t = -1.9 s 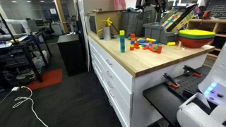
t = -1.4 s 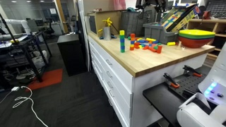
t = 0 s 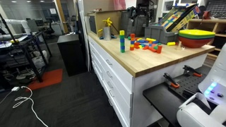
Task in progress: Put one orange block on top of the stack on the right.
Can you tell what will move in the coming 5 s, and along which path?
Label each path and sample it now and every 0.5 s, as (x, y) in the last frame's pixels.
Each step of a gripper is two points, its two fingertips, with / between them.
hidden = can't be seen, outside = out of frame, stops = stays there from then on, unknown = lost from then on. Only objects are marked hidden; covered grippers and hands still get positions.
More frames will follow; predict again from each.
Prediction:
gripper: (146, 27)/(134, 26) (150, 31)/(139, 32) (151, 35)/(141, 36) (154, 38)/(143, 38) (152, 39)/(142, 38) (152, 39)/(142, 39) (151, 39)/(142, 40) (153, 39)/(145, 40) stops

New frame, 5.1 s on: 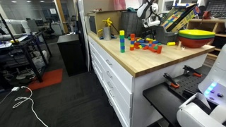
gripper: (153, 40)/(146, 42) (153, 41)/(145, 44) (152, 42)/(144, 44) (152, 42)/(144, 44) (148, 41)/(140, 42) (148, 40)/(140, 41) (152, 40)/(143, 39) (153, 41)/(144, 41) stops

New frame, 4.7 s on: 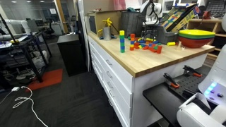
small orange block: (147, 43) (147, 43) (147, 43) (147, 43) (147, 43) (147, 43) (148, 43) (148, 41) (148, 40) (146, 38) (147, 36)
gripper: (153, 41)/(144, 41) (153, 41)/(144, 42) (152, 41)/(144, 42) (152, 41)/(143, 42) (153, 40)/(144, 41) (151, 41)/(145, 42) (149, 42)/(147, 42) (150, 42)/(147, 42) (150, 41)/(148, 42) (147, 37)/(144, 37) (148, 35)/(145, 35)

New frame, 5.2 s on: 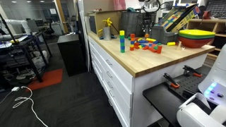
small orange block: (147, 36) (147, 34) (147, 34) (144, 31) (141, 28) (137, 27) (135, 28) (133, 29) (132, 30) (133, 31) (133, 32)
gripper: (149, 34)/(146, 34) (149, 33)/(146, 33) (149, 33)/(146, 33) (146, 29)/(143, 30) (143, 26)/(139, 26) (138, 25)/(135, 25) (136, 27)/(133, 27) (134, 28)/(131, 29) (134, 28)/(131, 29) (134, 29)/(131, 30) (135, 30)/(132, 30)

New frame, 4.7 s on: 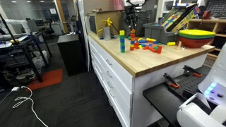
gripper: (134, 30)/(132, 30) (135, 30)/(132, 31) (135, 30)/(132, 31) (135, 30)/(132, 31) (135, 31)/(132, 31) (135, 31)/(132, 31) (135, 31)/(132, 31) (137, 29)/(129, 31) (135, 26)/(126, 27) (136, 22)/(126, 21) (139, 21)/(130, 20)

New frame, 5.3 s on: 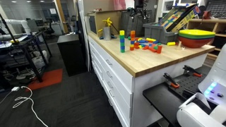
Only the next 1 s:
gripper: (143, 23)/(134, 22) (149, 24)/(140, 24) (156, 24)/(146, 24)

